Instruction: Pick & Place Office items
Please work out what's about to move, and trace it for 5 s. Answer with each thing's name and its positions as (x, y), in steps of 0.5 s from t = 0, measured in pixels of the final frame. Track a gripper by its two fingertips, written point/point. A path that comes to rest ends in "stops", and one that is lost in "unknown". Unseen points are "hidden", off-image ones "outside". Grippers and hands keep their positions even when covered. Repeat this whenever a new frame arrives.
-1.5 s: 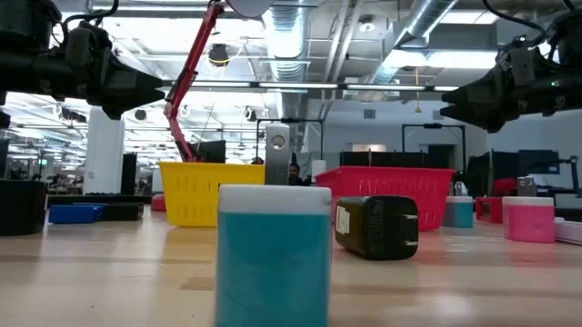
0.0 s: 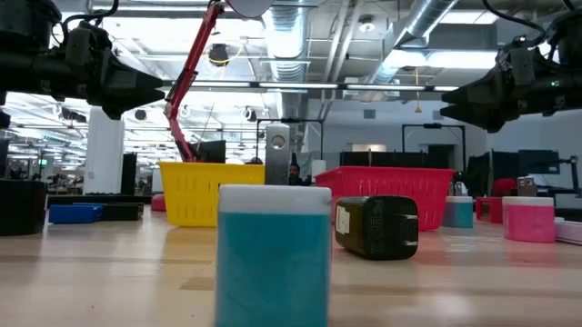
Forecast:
robot's right gripper: (441, 101)/(440, 115) (441, 101)/(440, 115) (441, 100)/(440, 115) (441, 101)/(440, 115) (444, 80)/(441, 102) (421, 90)/(434, 107) (470, 156)/(491, 156) (490, 167)/(503, 165) (478, 159)/(490, 161) (463, 176)/(494, 178) (477, 199)/(504, 199)

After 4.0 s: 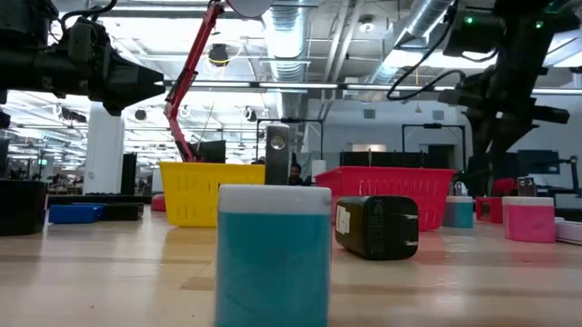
small red rectangular item with label: (492, 210) (492, 210) (492, 210) (491, 210) (476, 198) (409, 147) (359, 140) hidden hidden hidden hidden
robot's right gripper: (478, 159)/(490, 161) (463, 176)/(494, 178) (477, 199)/(504, 199) (488, 211)/(502, 209) (487, 204)/(493, 203) (393, 130)/(396, 132) (351, 155)/(351, 156) (351, 182)/(350, 181) (355, 204)/(353, 204) (358, 206)/(355, 205) (365, 192)/(360, 191)

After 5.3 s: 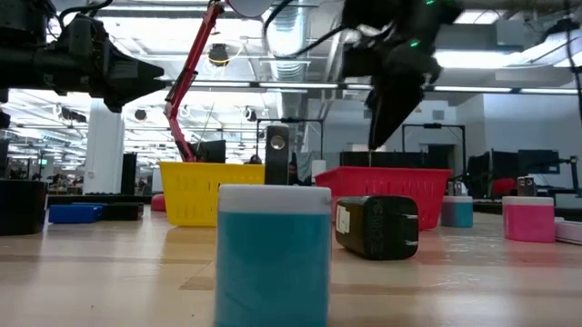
robot's left gripper: (165, 85)/(164, 75) (168, 87)/(166, 74) (177, 96)/(172, 72) (156, 88)/(126, 60) (152, 152)/(141, 148) (159, 157)/(148, 148) (149, 175)/(129, 173) (122, 197)/(91, 198) (112, 200)/(74, 202) (108, 209)/(74, 213) (90, 217)/(42, 216)
robot's right gripper: (377, 144)/(373, 147) (418, 109)/(415, 120) (416, 106)/(413, 116) (409, 121)/(408, 129) stops

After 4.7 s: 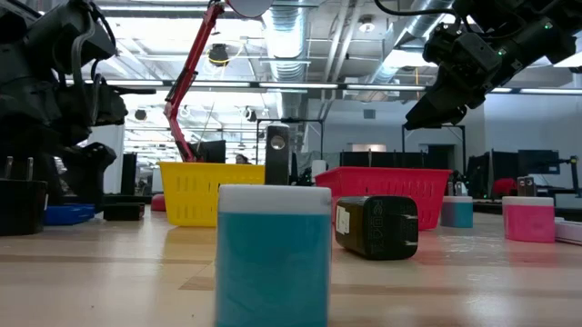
flat black rectangular item: (124, 212) (124, 212) (124, 212) (125, 212) (127, 212) (130, 212) (131, 212) (135, 212) (141, 213) (136, 206) (150, 166)
flat blue rectangular item: (65, 214) (63, 214) (61, 214) (61, 214) (61, 214) (57, 214) stops
robot's left gripper: (93, 216)/(50, 215) (98, 208)/(54, 206) (147, 142)/(112, 118) (157, 164)/(128, 170) (150, 197)/(108, 209) (157, 202)/(112, 216) (146, 216)/(99, 224) (143, 216)/(117, 219) (141, 216)/(121, 219) (140, 216)/(121, 218) (154, 172)/(136, 171)
robot's right gripper: (406, 120)/(406, 128) (406, 120)/(406, 128) (406, 120)/(406, 128) (405, 118)/(404, 126) (402, 114)/(402, 122) (402, 114)/(402, 123) (402, 114)/(402, 123) (402, 114)/(402, 123) (402, 114)/(402, 123) (402, 113)/(402, 123) (387, 88)/(389, 102)

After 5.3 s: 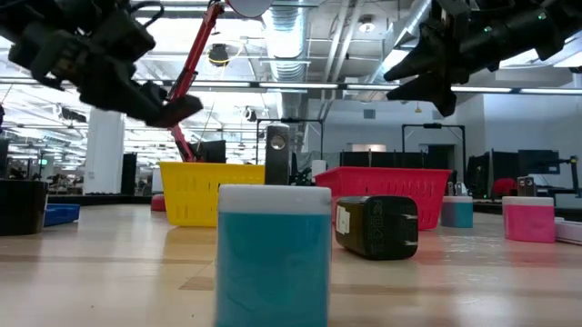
flat black rectangular item: (174, 113) (234, 104) (294, 98) (290, 92) (288, 88) (287, 87) (287, 86) (290, 85) (296, 84) (331, 125) (366, 166)
robot's left gripper: (175, 123)/(160, 119) (235, 113)/(222, 114) (291, 103)/(280, 107) (287, 93)/(274, 96) (281, 100)/(268, 104) (282, 98)/(269, 102) (284, 96)/(272, 99) (284, 97)/(272, 101) (286, 91)/(271, 94) (261, 68)/(236, 60) (233, 46)/(212, 27)
robot's right gripper: (383, 79)/(386, 96) (363, 94)/(372, 120) (330, 80)/(340, 117) (305, 63)/(313, 105) (286, 63)/(292, 102) (288, 73)/(291, 90) (288, 73)/(292, 90) (290, 78)/(292, 88) (292, 80)/(293, 87) (341, 102)/(341, 105) (362, 166)/(361, 166)

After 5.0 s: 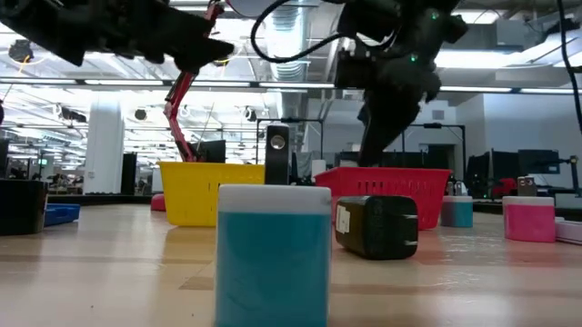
robot's left gripper: (233, 46)/(212, 27) (225, 43)/(203, 23) (225, 43)/(203, 24) (225, 43)/(203, 24) (225, 44)/(203, 25) (225, 44)/(203, 25) (225, 44)/(203, 25) (225, 44)/(203, 25) (221, 64)/(200, 35) (154, 132)/(133, 108) (111, 165)/(46, 165)
robot's right gripper: (362, 166)/(361, 166) (366, 186)/(365, 185) (367, 194)/(365, 193) (367, 195)/(365, 193) (371, 196)/(368, 195) (371, 196)/(369, 195) (372, 196)/(369, 195) (372, 196)/(368, 193) (378, 130)/(374, 134) (383, 121)/(382, 126) (374, 131)/(375, 136)

